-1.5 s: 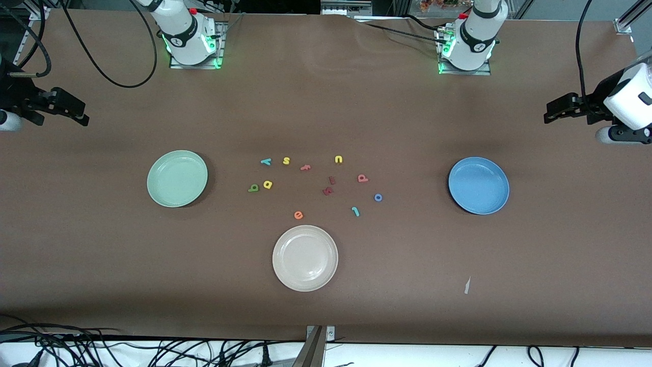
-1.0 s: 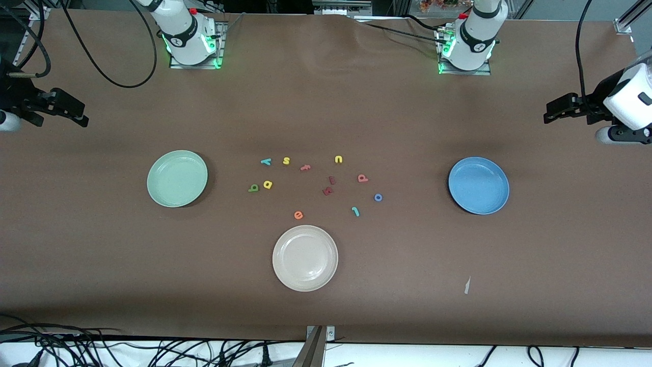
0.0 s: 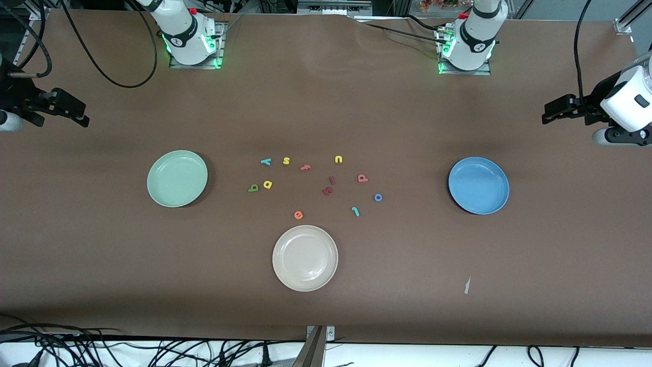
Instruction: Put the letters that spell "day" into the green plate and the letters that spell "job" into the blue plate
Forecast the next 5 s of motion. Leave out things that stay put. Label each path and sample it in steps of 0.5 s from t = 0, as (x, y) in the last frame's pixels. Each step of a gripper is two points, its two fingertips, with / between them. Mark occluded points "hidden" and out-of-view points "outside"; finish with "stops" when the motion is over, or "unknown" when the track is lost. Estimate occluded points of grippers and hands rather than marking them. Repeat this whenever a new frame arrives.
robot's left gripper: (544, 120)/(584, 121) (544, 120)/(583, 121) (542, 120)/(582, 122) (541, 120)/(581, 122) (539, 120)/(579, 122) (539, 120)/(578, 122) (539, 120)/(578, 122) (538, 120)/(578, 122) (538, 120)/(577, 122) (492, 140)/(529, 140) (398, 176)/(429, 175)
robot's right gripper: (44, 123)/(86, 123) (45, 123)/(87, 123) (49, 123)/(90, 123) (49, 123)/(90, 123) (49, 123)/(90, 123) (49, 123)/(90, 123) (48, 123)/(89, 123) (48, 123)/(89, 123) (48, 123)/(89, 123) (70, 150)/(109, 149) (156, 176)/(189, 177)

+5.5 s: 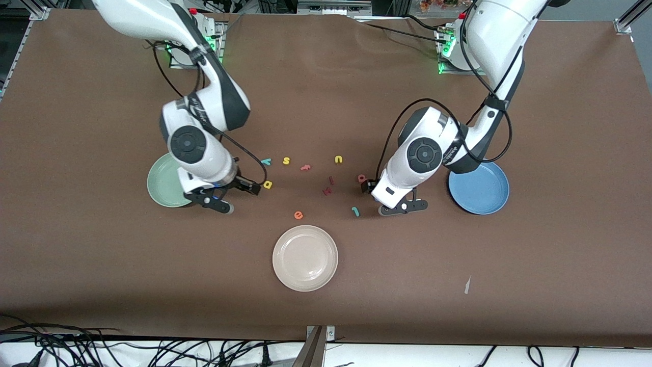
yellow letter d: (268, 185) (268, 185) hidden hidden hidden hidden hidden (185, 163) stops
robot's left gripper: (368, 191)/(395, 187) (366, 197)/(391, 193) (365, 197)/(384, 193) (368, 198)/(382, 196) (372, 200)/(380, 198) (401, 204)/(409, 203) (457, 200)/(466, 201) (470, 192)/(484, 195) (443, 188)/(471, 188) (393, 182)/(418, 170) (371, 188)/(384, 165)
robot's right gripper: (225, 181)/(251, 192) (246, 180)/(267, 192) (257, 180)/(276, 191) (258, 180)/(274, 190) (264, 185)/(270, 188) (240, 176)/(248, 179) (187, 169)/(195, 170) (177, 161)/(185, 161) (173, 162)/(193, 163) (212, 174)/(238, 182) (241, 183)/(259, 200)

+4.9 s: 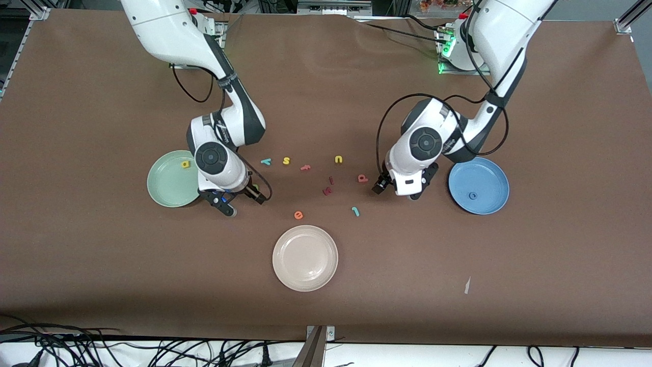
robot's left gripper: (374, 187)/(389, 165) (359, 190)/(364, 165) (362, 193)/(362, 170) (364, 193)/(363, 173) (363, 194)/(360, 176) (359, 189)/(358, 176) (359, 188)/(358, 180) (367, 195)/(368, 187) (402, 197)/(407, 191) (457, 190)/(465, 188) (472, 185)/(486, 185)
robot's right gripper: (238, 183)/(258, 199) (246, 180)/(261, 198) (252, 186)/(257, 192) (239, 182)/(245, 188) (189, 177)/(197, 181) (180, 174)/(194, 179) (202, 158)/(225, 172) (250, 146)/(268, 165) (255, 146)/(271, 164) (257, 153)/(271, 168) (264, 160)/(268, 164)

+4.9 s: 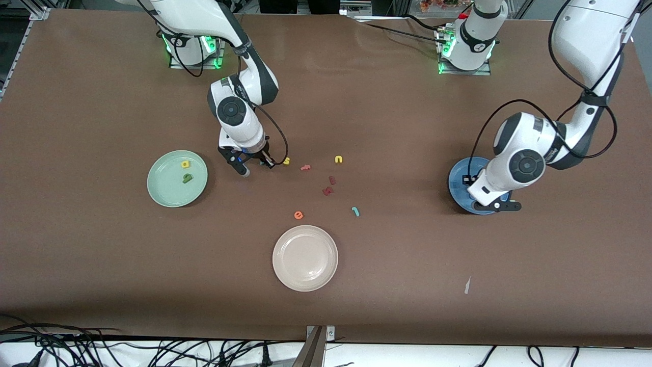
robot's left gripper: (471, 184)/(482, 184) (442, 190)/(470, 192) (385, 192)/(413, 195) (355, 200)/(382, 199) (348, 212)/(373, 206) (347, 214)/(365, 209) (349, 211)/(357, 209) (355, 212)/(360, 210) (390, 203)/(394, 202) (445, 188)/(450, 188) (474, 183)/(478, 184)
robot's right gripper: (264, 160)/(268, 165) (245, 160)/(250, 164) (189, 170)/(195, 173) (165, 175)/(171, 176) (164, 175)/(179, 178) (151, 169)/(177, 173) (114, 157)/(149, 157) (76, 131)/(116, 130) (71, 128)/(111, 126) (46, 121)/(86, 120) (39, 120)/(80, 119)

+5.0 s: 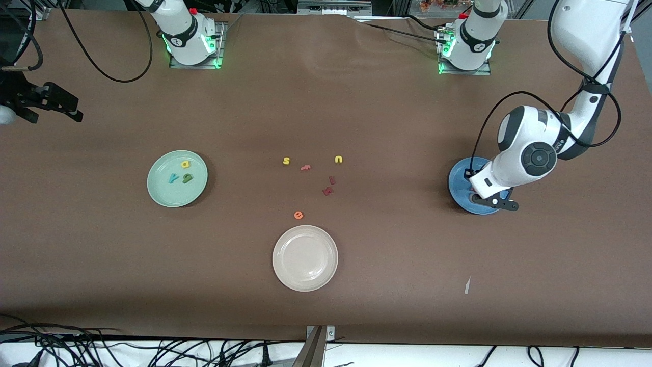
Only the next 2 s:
robot's left gripper: (473, 183)/(478, 184) (489, 181)/(512, 186) (510, 175)/(543, 180) (530, 141)/(567, 143) (544, 130)/(585, 134)

